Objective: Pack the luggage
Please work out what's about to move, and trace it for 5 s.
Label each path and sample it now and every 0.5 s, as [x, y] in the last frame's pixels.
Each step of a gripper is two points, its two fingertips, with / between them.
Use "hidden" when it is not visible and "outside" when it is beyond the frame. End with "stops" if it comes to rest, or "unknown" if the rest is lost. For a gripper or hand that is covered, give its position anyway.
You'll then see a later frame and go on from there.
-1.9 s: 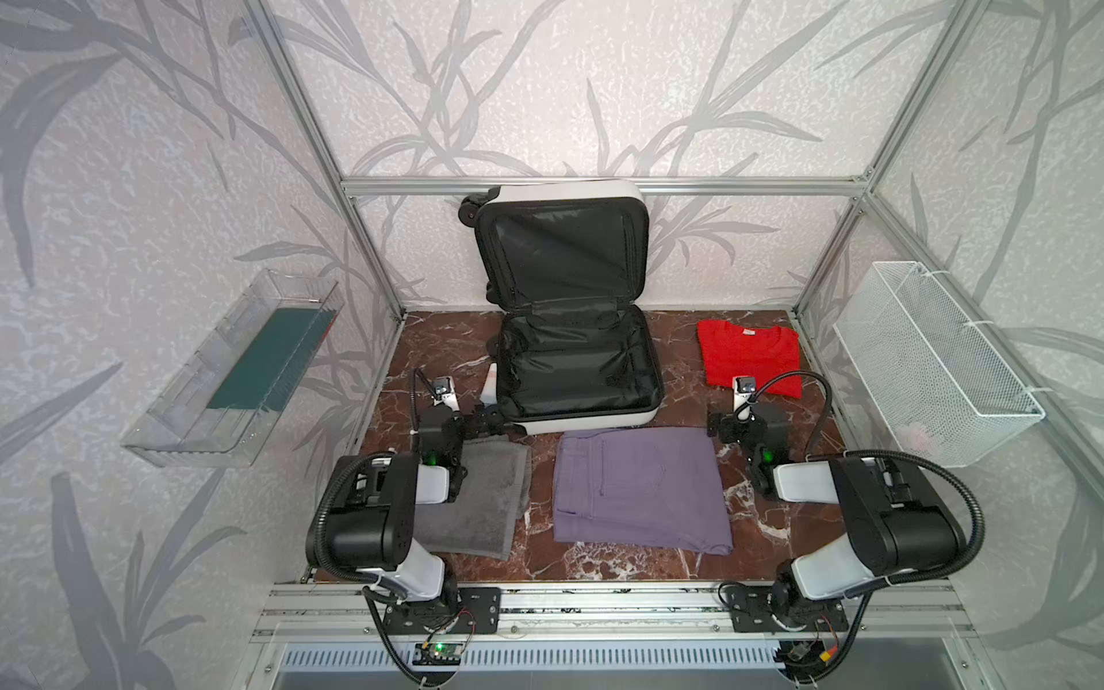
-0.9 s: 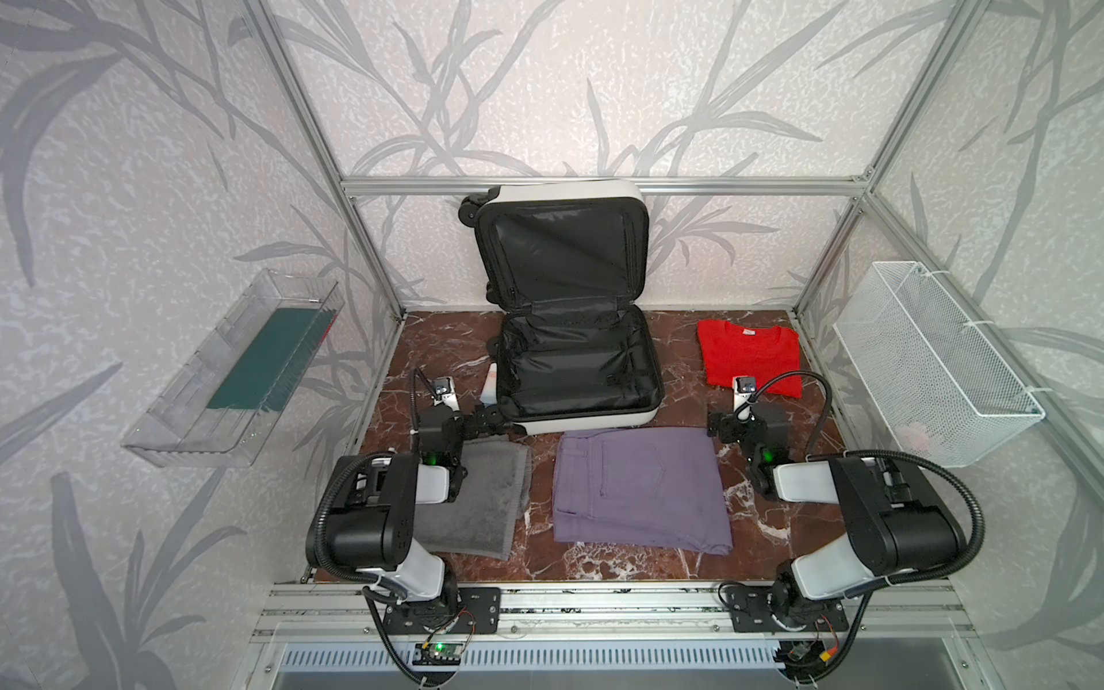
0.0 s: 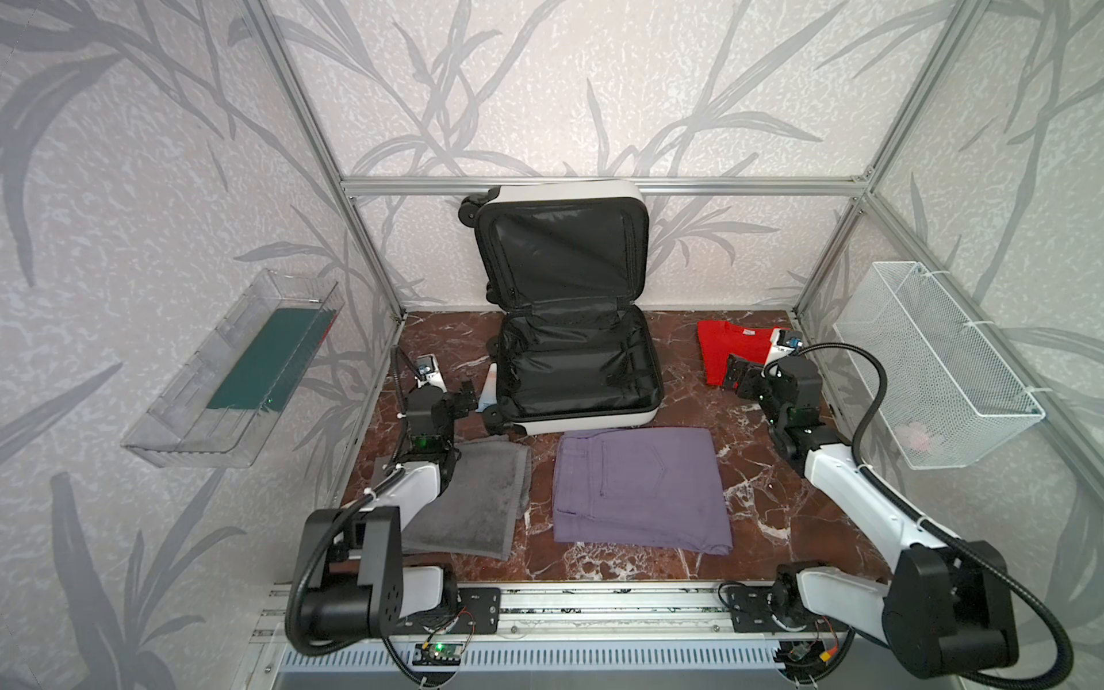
purple folded trousers: [640, 488] [640, 488] [640, 488] [640, 488] [640, 488] [640, 488] [640, 488] [641, 488] [648, 484] [661, 461] [636, 399]
left gripper: [471, 383]/[476, 407] [471, 352]/[480, 383] [530, 395]/[533, 428] [549, 433]/[547, 466] [561, 458]/[559, 492] [570, 462]/[568, 493] [578, 465]/[577, 495] [581, 472]/[580, 486] [591, 466]/[591, 472] [604, 439]/[604, 446] [576, 382]/[576, 389]
right gripper: [730, 357]/[724, 385] [718, 385]/[712, 412] [709, 397]/[709, 424] [704, 409]/[707, 435] [706, 431]/[707, 455] [706, 441]/[706, 465] [707, 452]/[706, 475] [706, 465]/[706, 477] [707, 460]/[707, 467] [714, 427]/[714, 434] [703, 376]/[703, 383]

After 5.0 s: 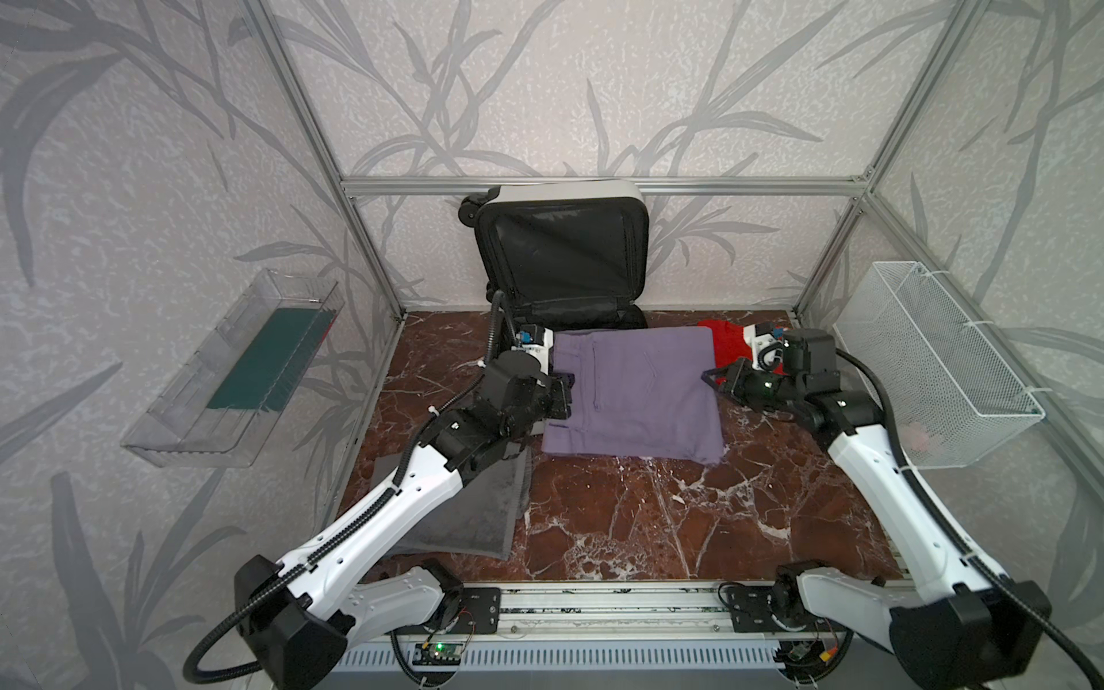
purple folded trousers: [633, 393] [589, 361] [580, 364] stops
red folded T-shirt: [750, 357] [750, 357] [750, 357] [750, 357] [750, 357] [750, 357] [750, 357] [750, 357] [751, 361] [752, 374] [745, 397]
left gripper: [573, 378]/[573, 385] [539, 355]/[540, 362] [538, 350]/[538, 357] [537, 349]/[538, 359] [545, 331]/[546, 352] [557, 346]/[557, 372] [562, 353]/[562, 379] [576, 343]/[577, 370] [596, 341]/[596, 370] [587, 348]/[587, 378] [582, 357]/[581, 386]
right gripper: [702, 373]/[702, 379] [639, 326]/[639, 333] [619, 329]/[619, 336] [616, 331]/[616, 340] [616, 324]/[613, 344] [620, 345]/[616, 369] [643, 340]/[639, 364] [697, 322]/[692, 343] [723, 343]/[719, 361] [720, 358]/[716, 373] [711, 383]/[707, 397]

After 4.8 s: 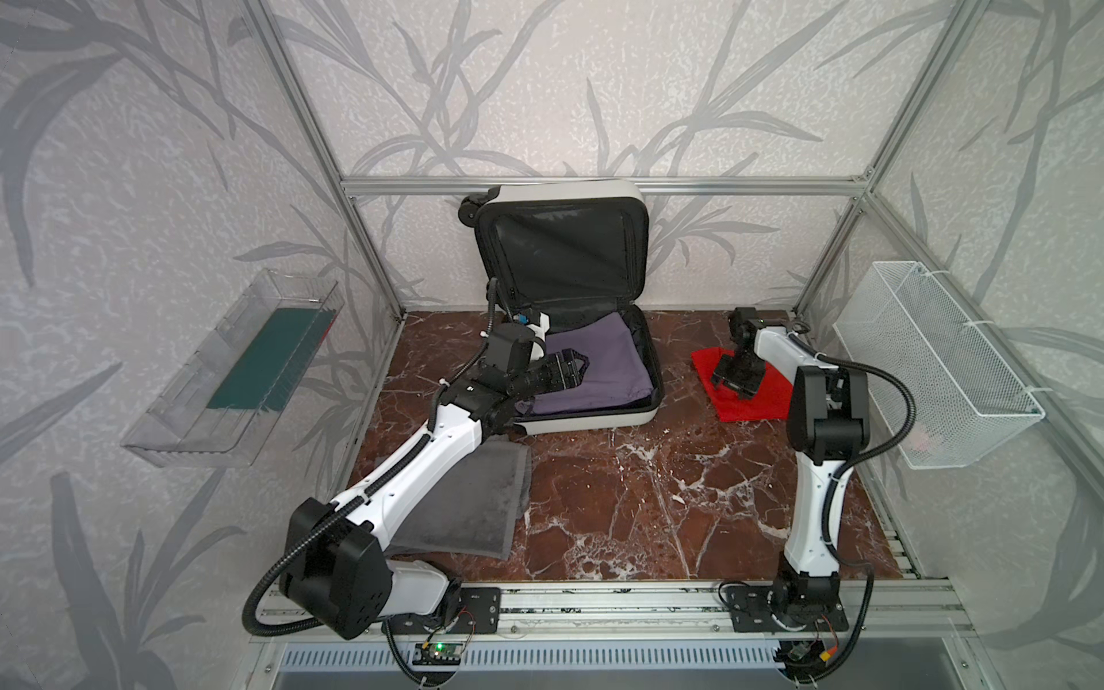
red folded T-shirt: [752, 383] [731, 425] [708, 463] [683, 478] [676, 481] [669, 483] [664, 485] [664, 485] [667, 473] [667, 436] [638, 372]
left gripper: [581, 354]/[581, 383] [582, 362]/[581, 393] [583, 374]/[581, 406] [587, 397]/[584, 428] [598, 417]/[595, 448] [609, 437]/[606, 468] [617, 453]/[614, 479] [621, 464]/[620, 478] [629, 458]/[629, 465] [633, 422]/[633, 429] [596, 368]/[596, 374]
right gripper: [718, 367]/[714, 381] [697, 414]/[694, 427] [674, 456]/[671, 469] [651, 474]/[647, 487] [678, 472]/[676, 490] [706, 470]/[704, 493] [720, 473]/[718, 495] [712, 481]/[711, 494] [708, 475]/[708, 482] [706, 439]/[706, 445] [685, 372]/[685, 379]

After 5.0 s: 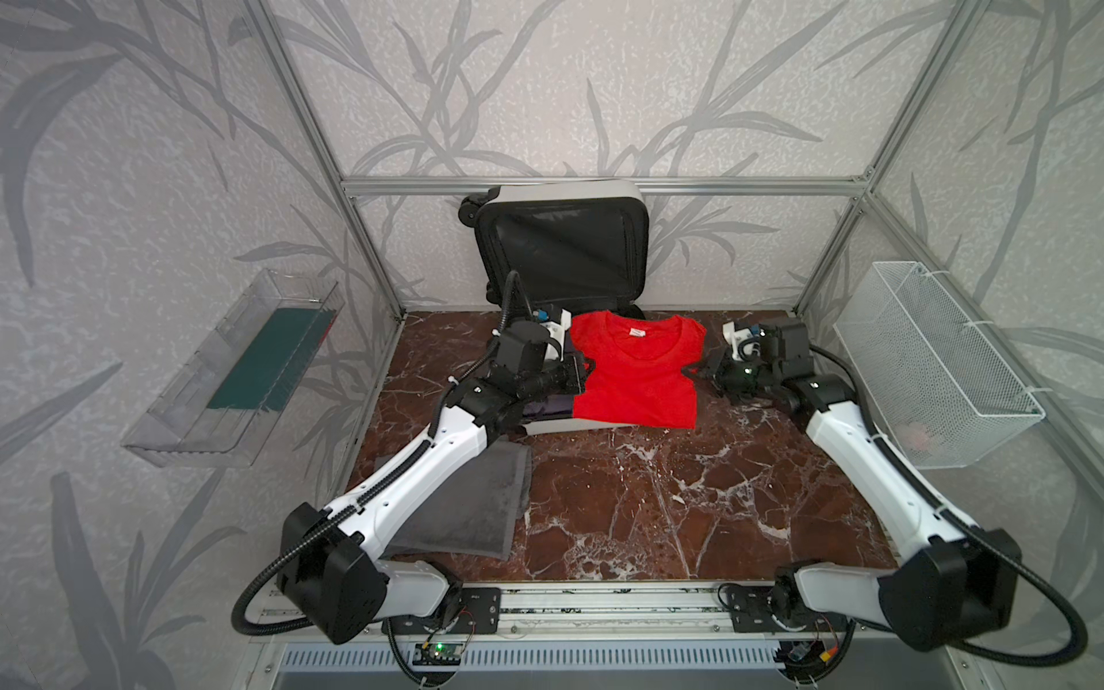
red folded T-shirt: [637, 367] [595, 358] [574, 362] [574, 371] stops
grey folded towel: [445, 500] [445, 500] [445, 500] [445, 500] [445, 500] [445, 500] [445, 500] [445, 500] [445, 500] [466, 499] [498, 496]
left gripper: [593, 364]/[593, 371] [554, 359]/[555, 366] [537, 358]/[538, 366] [541, 348]/[543, 363] [540, 338]/[545, 361] [541, 341]/[546, 365] [538, 345]/[544, 371] [509, 365]/[517, 392] [504, 371]/[513, 398] stops
right gripper: [683, 367]/[683, 374] [636, 347]/[636, 354] [612, 341]/[612, 349] [617, 337]/[616, 351] [617, 338]/[614, 360] [607, 363]/[605, 388] [595, 396]/[595, 424] [551, 476]/[558, 507] [519, 494]/[523, 514] [532, 493]/[534, 504] [566, 489]/[567, 497]

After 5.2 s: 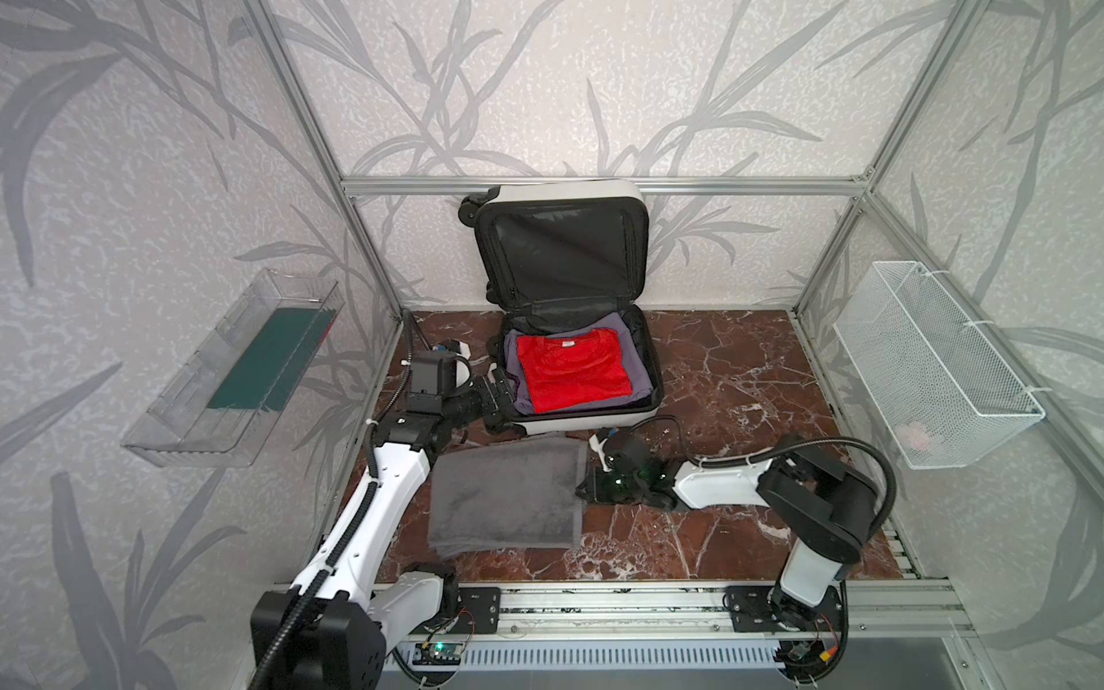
grey folded towel: [509, 495] [555, 491] [602, 486] [602, 486] [608, 488] [618, 464] [612, 414] [583, 369] [573, 366] stops
left gripper: [505, 379]/[514, 405] [524, 411]/[530, 438] [542, 442]/[545, 471] [549, 459]/[549, 469] [553, 465]/[553, 472] [560, 436]/[560, 443] [554, 388]/[554, 394] [533, 354]/[534, 361] [530, 350]/[531, 358] [547, 340]/[550, 356] [564, 329]/[568, 354]
right gripper: [578, 488]/[578, 495] [624, 489]/[624, 496] [669, 490]/[669, 497] [669, 490]/[669, 497] [675, 490]/[675, 497] [686, 465]/[686, 472] [677, 410]/[677, 417] [642, 351]/[642, 358] [622, 340]/[622, 348] [618, 339]/[615, 353] [614, 338]/[609, 359]

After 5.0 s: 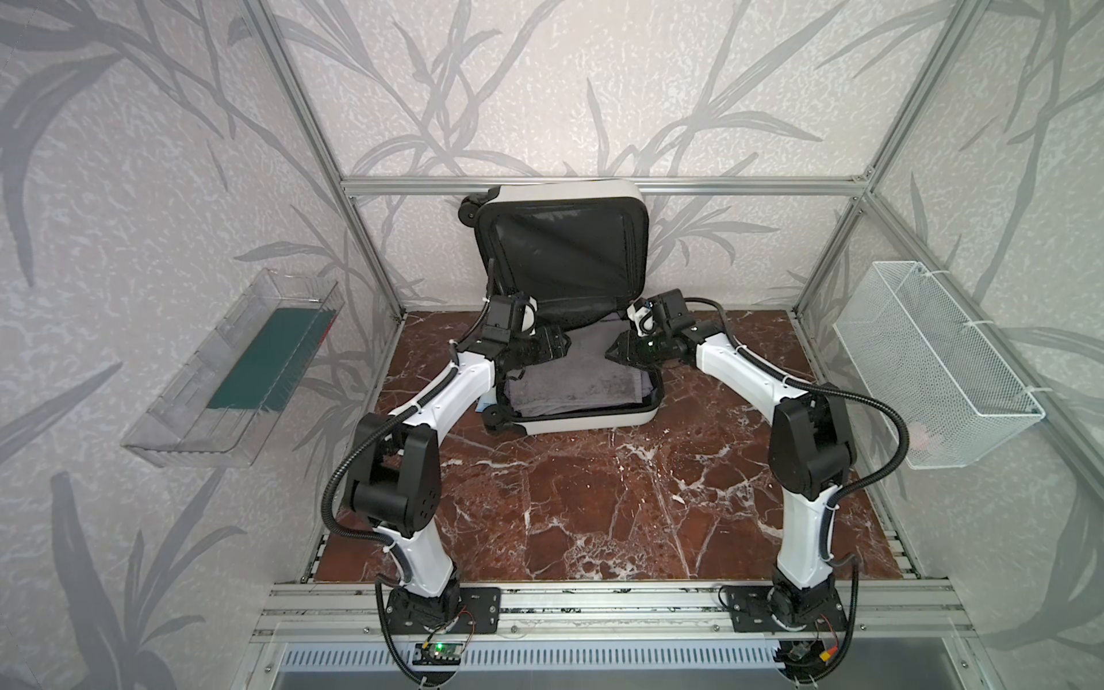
purple folded trousers: [578, 369] [578, 369] [578, 369] [578, 369] [578, 369] [578, 369] [578, 369] [594, 367] [626, 367] stops
red folded T-shirt: hidden hidden hidden hidden hidden [574, 371] [574, 371] [590, 369] [623, 367] stops
grey folded towel: [573, 371] [573, 371] [573, 371] [573, 371] [573, 371] [573, 371] [573, 371] [590, 371] [621, 369] stops
white suitcase with black lining: [568, 310] [568, 310] [568, 310] [568, 310] [568, 310] [568, 310] [568, 310] [582, 310] [619, 309] stops
left gripper: [564, 329]/[568, 354] [563, 332]/[567, 355] [555, 335]/[558, 355] [548, 337]/[553, 357] [542, 319]/[547, 342] [497, 326]/[502, 348] [514, 340]/[518, 357] [540, 343]/[544, 358] [568, 333]/[571, 350] [522, 305]/[529, 331] [509, 330]/[513, 353]
right gripper: [614, 338]/[609, 359] [616, 351]/[611, 368] [618, 361]/[612, 376] [620, 361]/[615, 377] [626, 350]/[621, 371] [662, 329]/[659, 352] [668, 362]/[666, 381] [682, 363]/[679, 382] [716, 369]/[714, 389] [712, 349]/[711, 374] [657, 384]/[655, 415]

